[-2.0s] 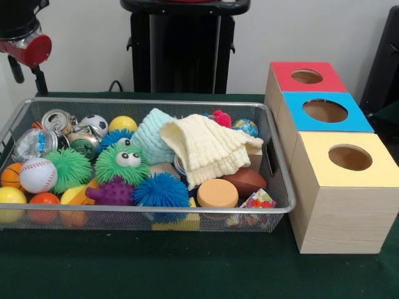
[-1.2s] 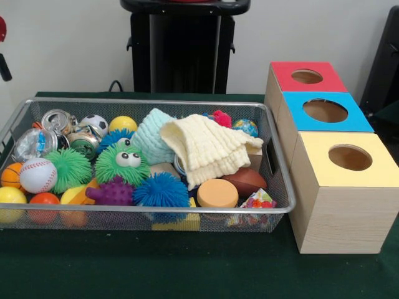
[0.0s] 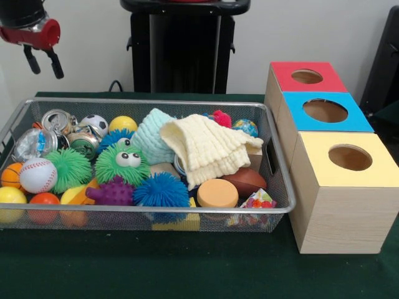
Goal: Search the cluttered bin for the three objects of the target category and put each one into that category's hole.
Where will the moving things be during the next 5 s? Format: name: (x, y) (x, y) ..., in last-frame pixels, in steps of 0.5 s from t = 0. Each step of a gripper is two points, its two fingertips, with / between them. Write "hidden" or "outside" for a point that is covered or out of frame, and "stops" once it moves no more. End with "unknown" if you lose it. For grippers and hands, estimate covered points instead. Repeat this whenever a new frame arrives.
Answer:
gripper: (53, 76)/(35, 73) (62, 82)/(45, 80) (58, 81)/(41, 78) (47, 72)/(32, 68) (26, 64)/(12, 55) (13, 55)/(2, 45) outside outside (25, 57)/(23, 49) (58, 59)/(54, 52) (73, 71)/(68, 64)

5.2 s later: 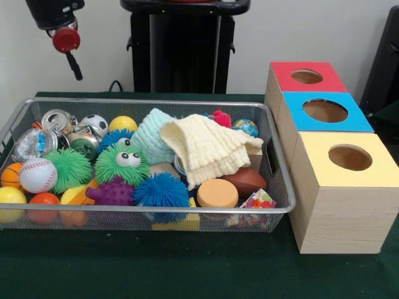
gripper: (76, 76)/(71, 69) (75, 90)/(70, 82) (49, 91)/(42, 84) (24, 93)/(17, 86) (31, 95)/(23, 88) (41, 103)/(34, 95) (41, 119)/(34, 112) (37, 126)/(30, 118) (23, 108)/(15, 99) (9, 92)/(1, 83) (15, 93)/(6, 84)

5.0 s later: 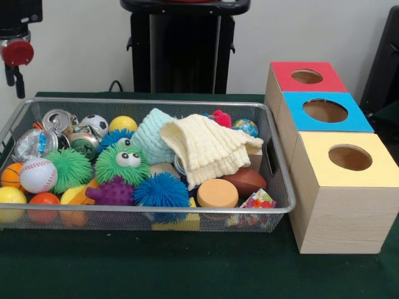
gripper: (15, 93)/(6, 84) (19, 96)/(10, 87) (25, 99)/(16, 90) (39, 103)/(29, 93) (33, 117)/(24, 107) (38, 124)/(30, 115) (33, 121)/(24, 112) (15, 107)/(6, 97) (24, 107)/(14, 97) (33, 113)/(22, 103) (40, 131)/(30, 121)

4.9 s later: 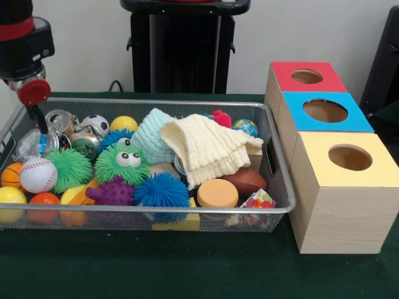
gripper: (38, 128)/(29, 118) (41, 138)/(32, 128) (38, 137)/(29, 127) (24, 111)/(14, 101) (14, 100)/(4, 90) (17, 101)/(7, 91) (26, 104)/(15, 94) (26, 106)/(15, 96) (12, 123)/(2, 112) (15, 131)/(5, 120) (24, 133)/(14, 123)

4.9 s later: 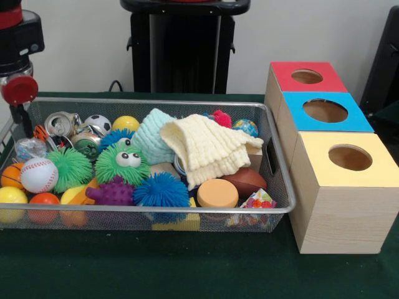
gripper: (23, 133)/(13, 122) (32, 141)/(22, 131) (45, 162)/(37, 152) (43, 162)/(34, 153) (43, 161)/(33, 152) (41, 159)/(31, 150) (36, 157)/(34, 155) (34, 156)/(34, 156) (33, 156)/(32, 155) (29, 153)/(29, 153) (12, 142)/(12, 142)

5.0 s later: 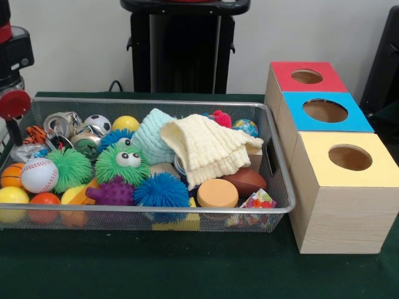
crushed clear plastic bottle: (29, 154) (29, 154) (29, 154) (29, 154) (29, 154) (30, 156) (30, 157) (30, 156) (29, 154) (26, 150) (23, 143)
gripper: (12, 142)/(12, 142) (6, 139)/(6, 139) (13, 143)/(2, 134) (23, 134)/(11, 125) (30, 139)/(18, 130) (38, 164)/(27, 155) (40, 166)/(29, 157) (36, 164)/(25, 155) (24, 157)/(20, 154) (17, 150)/(12, 146) (10, 137)/(7, 134)

